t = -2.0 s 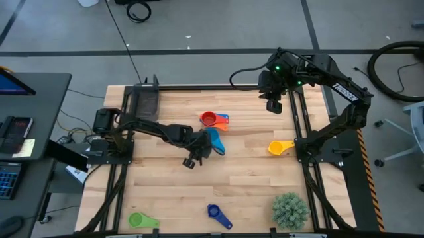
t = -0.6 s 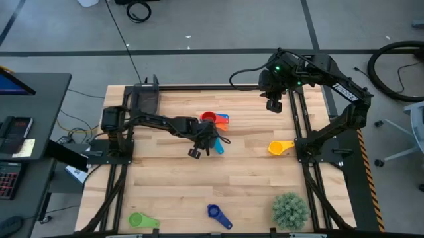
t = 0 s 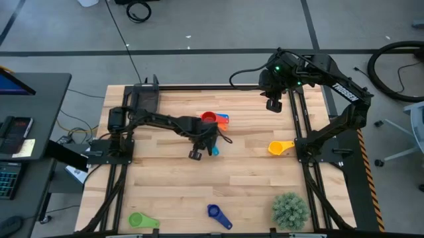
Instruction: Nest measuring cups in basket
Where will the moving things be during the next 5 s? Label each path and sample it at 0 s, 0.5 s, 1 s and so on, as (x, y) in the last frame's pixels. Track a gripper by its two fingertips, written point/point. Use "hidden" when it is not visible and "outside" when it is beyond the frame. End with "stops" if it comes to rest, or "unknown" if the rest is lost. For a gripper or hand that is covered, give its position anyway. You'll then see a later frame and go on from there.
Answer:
light blue measuring cup: (211, 141) (215, 124) (216, 119) stops
robot's left gripper: (205, 146)/(205, 146) (211, 126)/(211, 127) (212, 122)/(212, 122) (213, 124)/(213, 124) (214, 122)/(215, 124) (213, 120)/(214, 122) (210, 115)/(211, 117) (201, 102)/(202, 104) (189, 100)/(190, 102) stops
robot's right gripper: (260, 95)/(261, 91) (260, 95)/(261, 91) (260, 95)/(261, 91) (261, 95)/(261, 90) (261, 95)/(261, 90) (261, 95)/(262, 90) (265, 99)/(265, 94) (262, 110)/(262, 105) (273, 136)/(272, 131) (274, 143)/(273, 138) (273, 146)/(272, 141)

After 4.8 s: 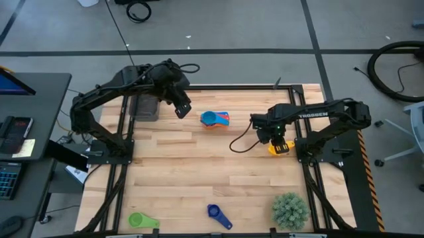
yellow measuring cup: (280, 147) (280, 147) (277, 148) (271, 142) (247, 123) (229, 117) (216, 115) stops
robot's left gripper: (189, 100)/(191, 102) (189, 100)/(191, 102) (190, 99)/(191, 101) (190, 98)/(191, 100) (189, 98)/(191, 100) (183, 97)/(185, 99) (170, 87)/(172, 89) (169, 87)/(171, 89) (169, 88)/(171, 90) (161, 100)/(163, 101) (157, 128)/(157, 130)
robot's right gripper: (274, 145)/(273, 141) (273, 145)/(272, 140) (270, 146)/(269, 143) (263, 140)/(263, 139) (240, 114)/(240, 114) (216, 106)/(216, 106) (208, 111)/(208, 110) (209, 113)/(208, 110) (209, 110)/(207, 105) (215, 99)/(214, 95) (234, 85)/(235, 80)

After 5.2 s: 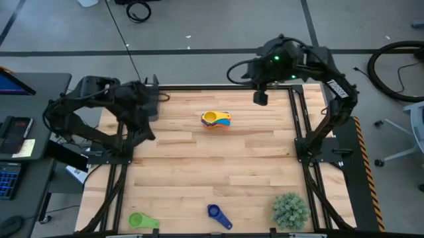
green measuring cup: (142, 221) (142, 221) (142, 221) (142, 221) (142, 221) (142, 221) (142, 221) (142, 221) (143, 221) (151, 214) (176, 173)
robot's left gripper: (155, 139)/(155, 140) (146, 161)/(147, 163) (144, 178)/(145, 187) (131, 188)/(132, 197) (134, 201)/(134, 209) (139, 207)/(137, 215) (136, 210)/(134, 218) (138, 209)/(136, 217) (140, 211)/(138, 219) (146, 210)/(146, 210) (175, 176)/(175, 177)
robot's right gripper: (242, 84)/(242, 79) (251, 90)/(251, 85) stops

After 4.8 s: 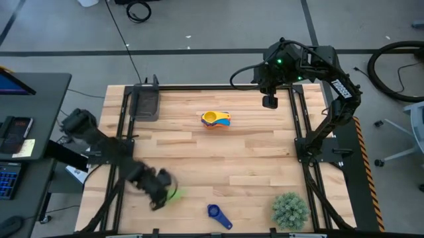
green measuring cup: (169, 196) (186, 139) (198, 119) (206, 117) (215, 114) (215, 116) (213, 117) (211, 119) stops
robot's left gripper: (161, 195)/(161, 195) (184, 139)/(184, 139) (193, 107)/(194, 107) (208, 106)/(208, 107) (210, 114)/(210, 114) (209, 115)/(209, 115) (207, 116)/(208, 120) (205, 117)/(206, 120) (208, 110)/(209, 114) (203, 99)/(204, 102) (188, 88)/(190, 92)
robot's right gripper: (251, 89)/(251, 84) (253, 82)/(254, 77) (253, 70)/(255, 66) (252, 64)/(254, 60) (256, 60)/(258, 56) (257, 60)/(258, 55) (257, 60)/(258, 56) (257, 60)/(258, 55) (257, 60)/(259, 55) (255, 67)/(257, 62) (254, 80)/(254, 76)

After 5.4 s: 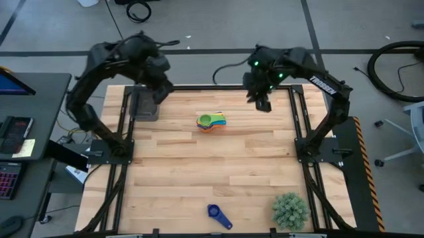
dark blue measuring cup: (219, 216) (219, 216) (219, 216) (219, 216) (219, 216) (219, 216) (219, 216) (219, 216) (219, 216) (222, 209) (226, 198)
robot's left gripper: (173, 86)/(174, 91) (154, 88)/(155, 94) (148, 88)/(149, 93) stops
robot's right gripper: (247, 105)/(246, 100) (231, 139)/(230, 133) (222, 160)/(221, 155) (211, 175)/(210, 169) (212, 193)/(211, 187) (216, 206)/(215, 201) (213, 206)/(212, 201) (213, 207)/(212, 201) (213, 207)/(212, 202) (212, 210)/(212, 205) (215, 204)/(215, 203)

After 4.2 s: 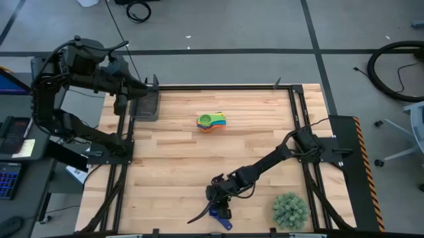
dark blue measuring cup: (219, 216) (223, 205) (228, 193) (231, 159) (227, 118) (225, 103) (220, 96) (220, 95) stops
robot's left gripper: (148, 87)/(149, 94) (148, 87)/(149, 94) (148, 87)/(149, 93) (151, 87)/(152, 93) (164, 87)/(167, 91) (177, 83)/(180, 87) (195, 85)/(198, 89) (204, 81)/(207, 85) (211, 87)/(213, 91) stops
robot's right gripper: (213, 210)/(212, 205) (212, 208)/(212, 207) (219, 193)/(218, 192) (224, 151)/(224, 150) (218, 109)/(218, 109) (220, 94)/(220, 93) (214, 83)/(214, 82) stops

